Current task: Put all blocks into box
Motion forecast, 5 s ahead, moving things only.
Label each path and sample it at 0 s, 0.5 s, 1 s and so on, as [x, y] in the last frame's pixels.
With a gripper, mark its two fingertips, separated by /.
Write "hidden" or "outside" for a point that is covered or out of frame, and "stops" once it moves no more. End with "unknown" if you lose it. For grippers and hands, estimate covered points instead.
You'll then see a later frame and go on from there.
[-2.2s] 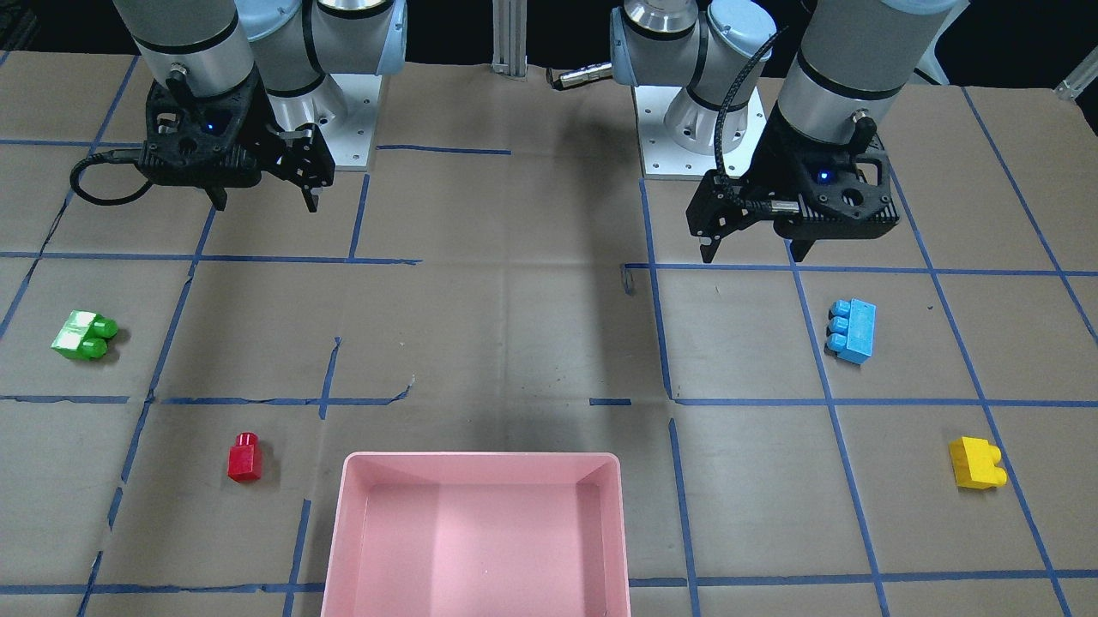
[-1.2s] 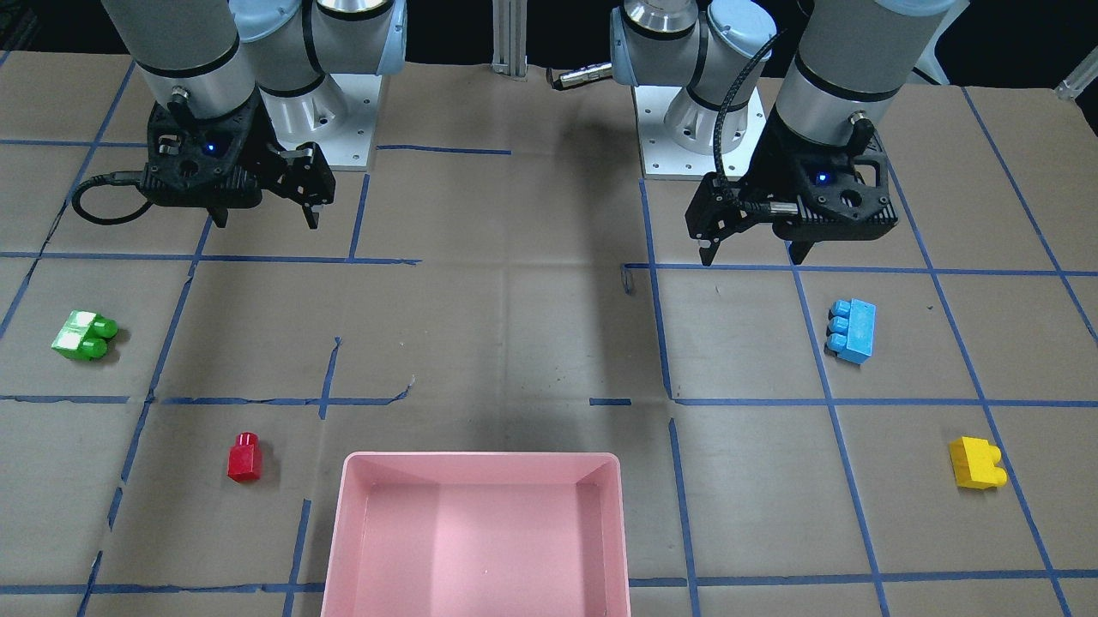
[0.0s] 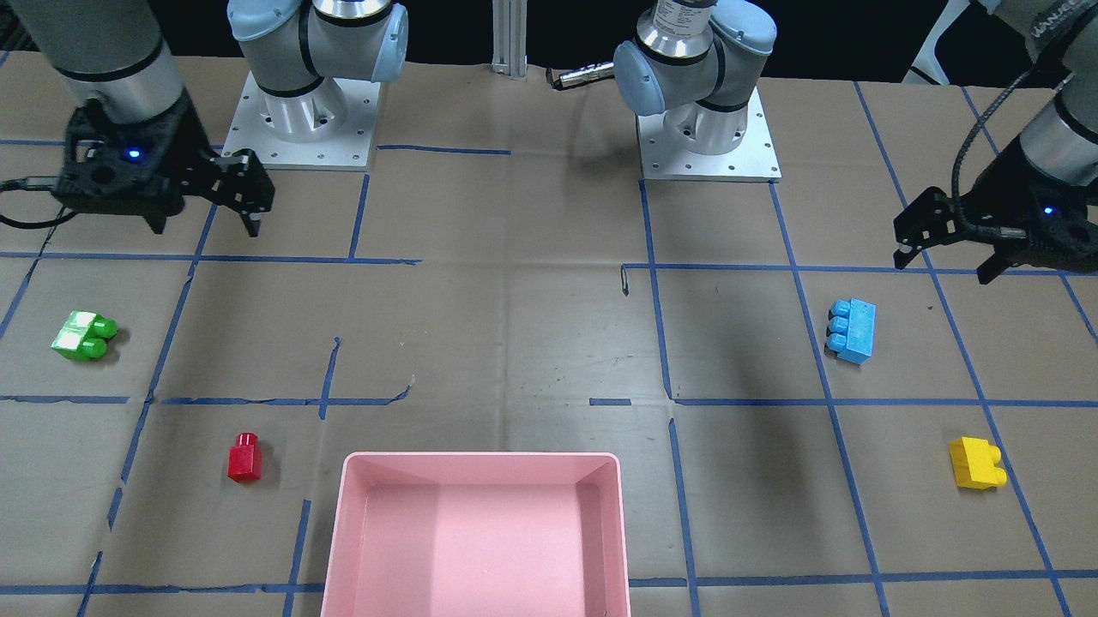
green block: [84, 336] [84, 336] [84, 336] [84, 336] [84, 336] [84, 336] [84, 336] [83, 337] [82, 336] [91, 356] [114, 414]
blue block: [851, 331] [851, 331] [851, 331] [851, 331] [851, 331] [851, 331] [850, 331] [848, 331] [849, 331] [863, 347] [893, 386]
robot's left gripper: [969, 280]/[893, 267] [970, 293]/[902, 274] [922, 331]/[862, 313] [884, 349]/[829, 332] [873, 354]/[820, 337] [868, 350]/[817, 333] [862, 347]/[815, 331] [857, 345]/[816, 331] [853, 344]/[819, 332] [881, 350]/[843, 339] [945, 380]/[900, 372]
robot's right gripper: [251, 232]/[165, 228] [75, 224]/outside [35, 265]/outside [48, 313]/outside [79, 321]/[10, 313] [101, 330]/[37, 324] [113, 339]/[51, 334] [116, 343]/[56, 339] [116, 340]/[68, 336] [93, 334]/[52, 331] [31, 375]/outside

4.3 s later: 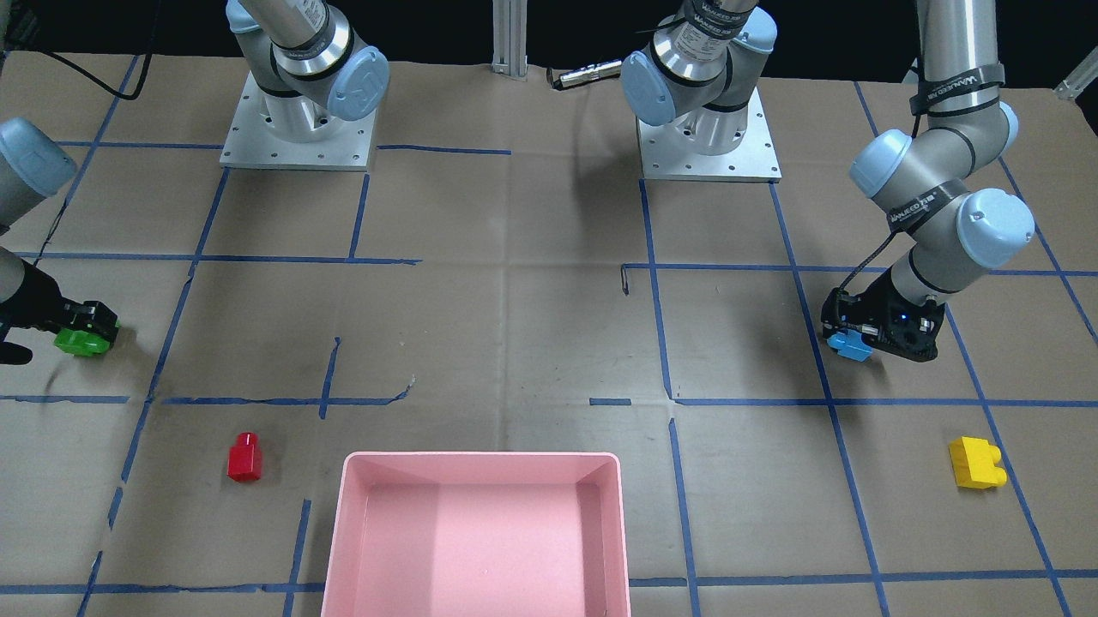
green block: [82, 334] [105, 392] [128, 451] [246, 524] [360, 573] [416, 593] [425, 596] stops
blue block: [851, 333] [882, 372] [912, 411] [867, 454] [782, 480] [706, 489] [619, 512] [539, 537] [547, 559] [554, 579] [554, 579]
robot's left gripper: [862, 346]/[827, 334] [925, 365]/[883, 356] [951, 416]/[902, 411] [897, 488]/[845, 489] [796, 497]/[743, 500] [743, 505]/[691, 511] [609, 520]/[559, 531] [566, 543]/[517, 553] [578, 559]/[501, 574] [700, 562]/[615, 578] [910, 516]/[833, 529]
robot's right gripper: [110, 336]/[70, 333] [43, 347]/outside [98, 432]/[37, 445] [300, 514]/[244, 533] [416, 555]/[362, 572] [429, 545]/[350, 570] [317, 530]/[232, 551] [180, 476]/[84, 483] [217, 475]/[134, 479] [267, 478]/[193, 484] [281, 465]/[212, 471]

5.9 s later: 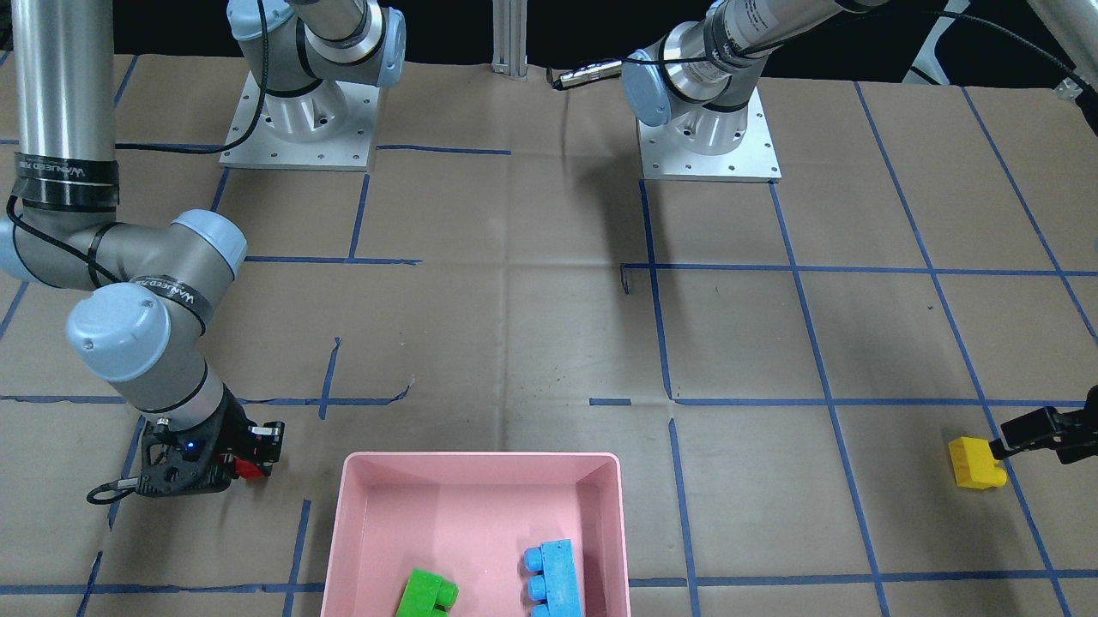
red block: [249, 459] [234, 471] [220, 484] [206, 496] hidden hidden hidden hidden hidden hidden hidden
yellow block: [976, 463] [976, 463] [976, 463] [976, 463] [976, 463] [978, 464] [981, 466] [958, 497] [928, 535] [854, 562] [708, 571]
robot's left gripper: [1054, 458]/[992, 454] [1031, 464]/[972, 458] [1002, 461]/[946, 453] [1006, 454]/[949, 444] [1006, 460]/[949, 451] [1004, 465]/[952, 456] [998, 467]/[959, 461] [1052, 490]/[1006, 483] [1062, 523]/[1005, 515] [834, 546]/[780, 554] [621, 542]/[568, 555]
robot's right gripper: [272, 467]/[234, 471] [271, 468]/[242, 470] [266, 461]/[241, 463] [228, 498]/[198, 502] [294, 604]/[261, 612] outside outside outside [392, 519]/[308, 523] [335, 316]/[245, 318] [322, 183]/[238, 180]

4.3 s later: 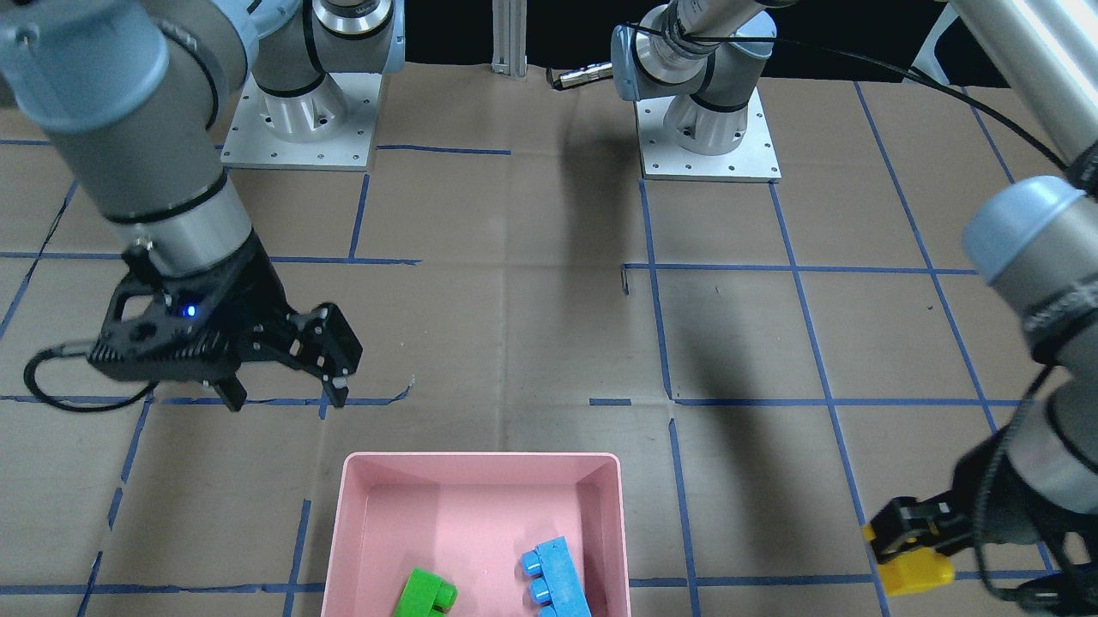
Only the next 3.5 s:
yellow block: [909, 559] [764, 567] [618, 576] [507, 584] [503, 591] stops
robot's left gripper: [938, 546]/[883, 549] [681, 532]/[627, 545] [577, 559]/[526, 572] [582, 557]/[506, 576] [654, 493]/[568, 502] [755, 334]/[668, 329] [774, 250]/[693, 244] [771, 242]/[691, 237]
robot's right gripper: [342, 400]/[251, 403] [331, 210]/[246, 209] [317, 173]/[233, 168] [318, 177]/[236, 171] [326, 188]/[245, 182] stops

